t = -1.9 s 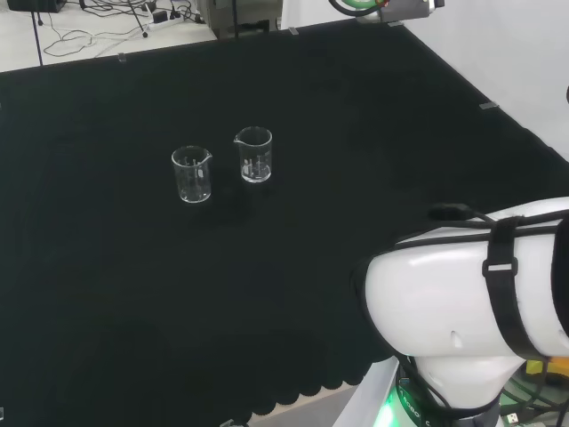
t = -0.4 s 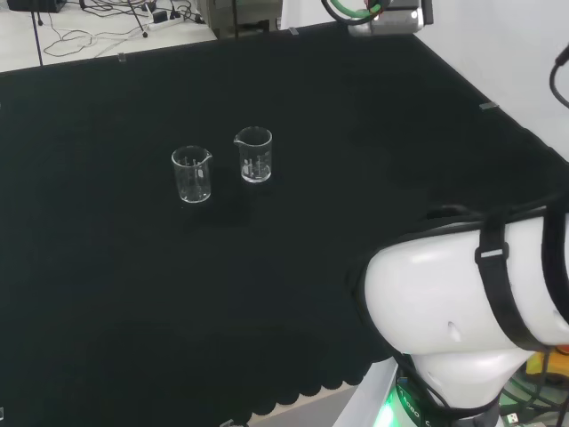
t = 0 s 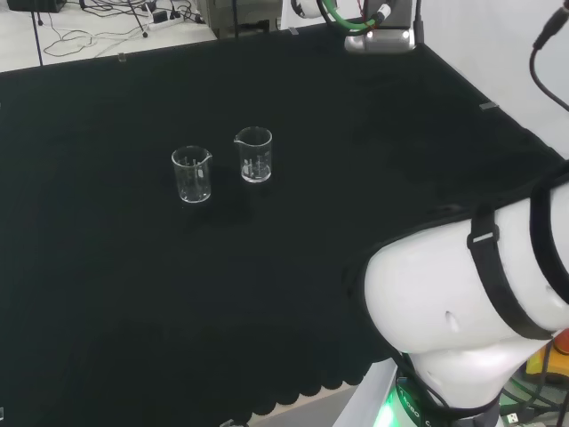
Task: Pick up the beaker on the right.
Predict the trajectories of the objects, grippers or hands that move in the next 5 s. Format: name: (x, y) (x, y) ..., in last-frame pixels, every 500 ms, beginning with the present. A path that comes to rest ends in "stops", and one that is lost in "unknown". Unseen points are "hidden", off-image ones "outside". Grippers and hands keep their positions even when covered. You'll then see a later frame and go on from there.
robot's hand: outside (307, 10) (293, 24) (285, 52) (286, 77) (287, 96) (293, 114) (284, 126) (281, 134) (275, 136) (270, 136)

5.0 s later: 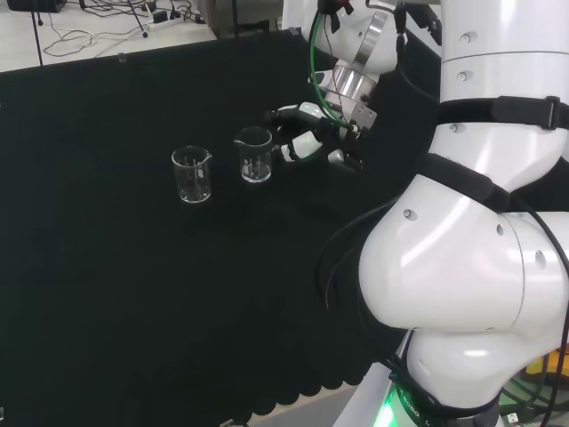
robot's hand: (270, 136) (263, 139) (259, 134) (261, 142) (258, 143) (255, 145) (253, 144) (252, 146) (247, 140) stops

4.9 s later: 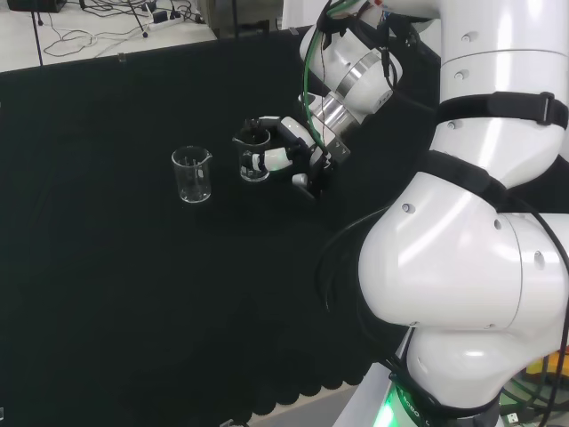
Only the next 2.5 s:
clear glass beaker: (253, 154) (253, 153) (253, 154) (254, 149) (258, 137) (260, 132)
robot's hand: (244, 142) (245, 143) (245, 144) (248, 145) (248, 130) (248, 125)

